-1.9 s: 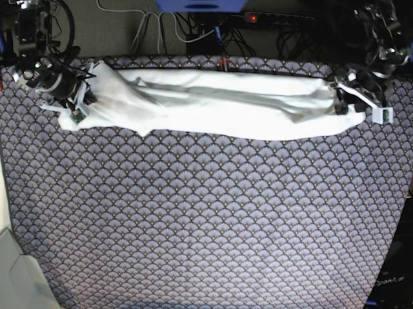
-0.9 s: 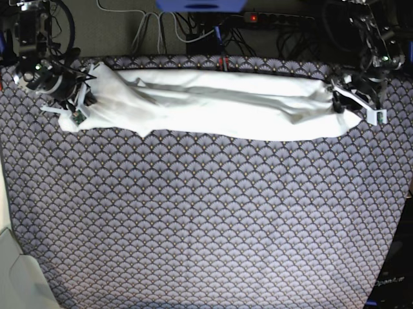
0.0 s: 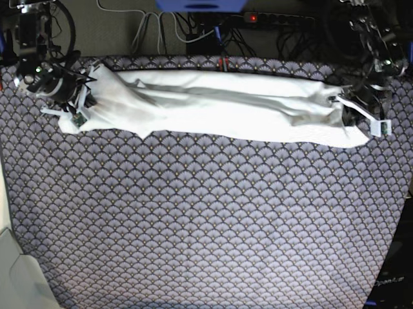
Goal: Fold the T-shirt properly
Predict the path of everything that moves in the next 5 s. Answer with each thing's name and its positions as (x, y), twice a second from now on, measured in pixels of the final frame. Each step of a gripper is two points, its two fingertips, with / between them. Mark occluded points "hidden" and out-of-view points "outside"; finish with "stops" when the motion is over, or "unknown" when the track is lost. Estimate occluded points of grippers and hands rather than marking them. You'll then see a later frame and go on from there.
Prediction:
white T-shirt: (214, 106) (184, 106) (172, 105) stops
robot's left gripper: (344, 123)/(342, 123) (260, 141)/(257, 139) (178, 120)/(176, 117) (179, 120)/(166, 107) (182, 128)/(176, 122) (247, 111)/(238, 104) (270, 122)/(260, 116) (272, 132)/(261, 125) (296, 124)/(286, 119) (293, 121)/(283, 117) (293, 120)/(283, 115)
robot's right gripper: (95, 100)/(94, 101) (95, 100)/(94, 101) (95, 100)/(94, 101) (95, 100)/(94, 101) (95, 101)/(94, 102) (96, 105)/(83, 118) (68, 114)/(50, 126) (79, 104)/(62, 112) (80, 99)/(64, 106) (86, 96)/(70, 103) (81, 101)/(79, 102)

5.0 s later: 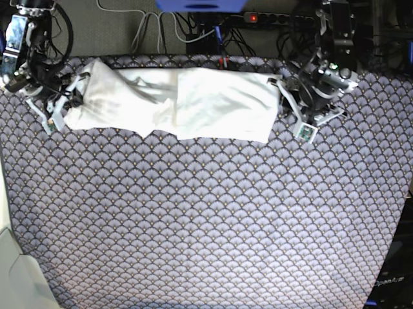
white T-shirt: (174, 103) (176, 104) (192, 104) (209, 105) (222, 105) (227, 104) stops
robot's left gripper: (293, 120)/(283, 115) (294, 116)/(284, 112) (317, 115)/(307, 112) (337, 107)/(326, 104) (332, 106)/(322, 103) (333, 102)/(323, 99) (333, 98)/(322, 95) (333, 98)/(323, 95) (361, 95)/(350, 93) (380, 85)/(369, 85) (377, 81)/(367, 81)
robot's right gripper: (81, 101)/(79, 102) (85, 107)/(82, 108) (120, 105)/(117, 107) (159, 126)/(157, 128) (228, 107)/(226, 109) (254, 107)/(253, 109) (263, 104)/(258, 111) (275, 114)/(266, 132) (246, 100)/(246, 101) (276, 98)/(275, 98) (270, 114)/(269, 115)

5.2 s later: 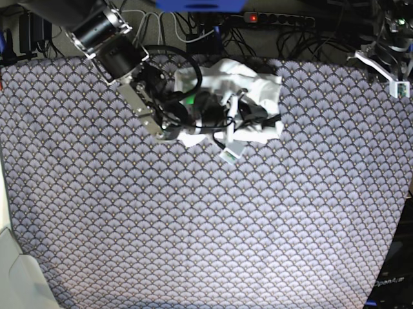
robot's left gripper: (377, 80)/(367, 80) (376, 84)/(366, 84) (347, 97)/(337, 96) (347, 96)/(337, 95) (346, 95)/(335, 94) (345, 87)/(335, 85) (344, 94)/(334, 93) (335, 100)/(324, 98) (319, 108)/(309, 107) (318, 117)/(300, 114) (291, 120)/(275, 118)
robot's right gripper: (263, 115)/(262, 116) (263, 107)/(262, 108) (215, 91)/(215, 92) (218, 95)/(217, 95) (249, 124)/(249, 125) (249, 130)/(249, 131) (268, 107)/(267, 108) (268, 105)/(267, 105) (270, 98)/(269, 99) (233, 93)/(233, 94) (229, 94)/(228, 95)

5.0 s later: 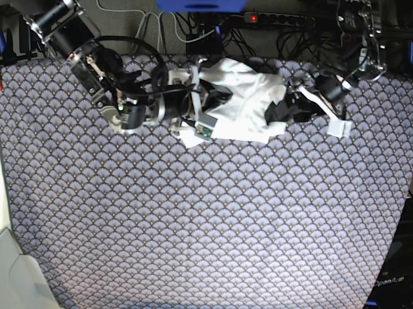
white T-shirt: (227, 103) (226, 103) (227, 104) (216, 116) (203, 128) (192, 136) (182, 140) (179, 144) (179, 148) stops
robot's left gripper: (291, 120)/(275, 118) (272, 114)/(256, 113) (264, 121)/(257, 122) (246, 133)/(242, 133) (229, 167)/(224, 164) (191, 168)/(187, 164) (156, 160)/(153, 156) (160, 164)/(156, 157) (171, 211)/(152, 182) (243, 176)/(242, 175) (319, 125)/(318, 125)
robot's right gripper: (229, 94)/(228, 95) (226, 95)/(226, 96) (217, 97)/(216, 98) (197, 110)/(196, 111) (164, 115)/(163, 116) (171, 99)/(171, 99) (173, 98)/(173, 99) (173, 98)/(173, 99) (173, 103)/(172, 104) (173, 122)/(173, 123) (172, 140)/(171, 140)

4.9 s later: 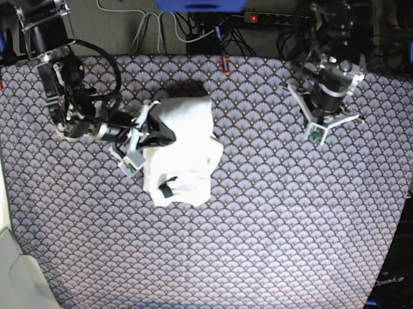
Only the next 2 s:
robot's left gripper: (309, 130)/(307, 129) (330, 107)/(329, 106) (318, 71)/(318, 71) (294, 14)/(293, 14) outside
robot's right gripper: (175, 139)/(174, 140) (168, 137)/(168, 138) (156, 82)/(155, 83) (116, 13)/(115, 14) outside

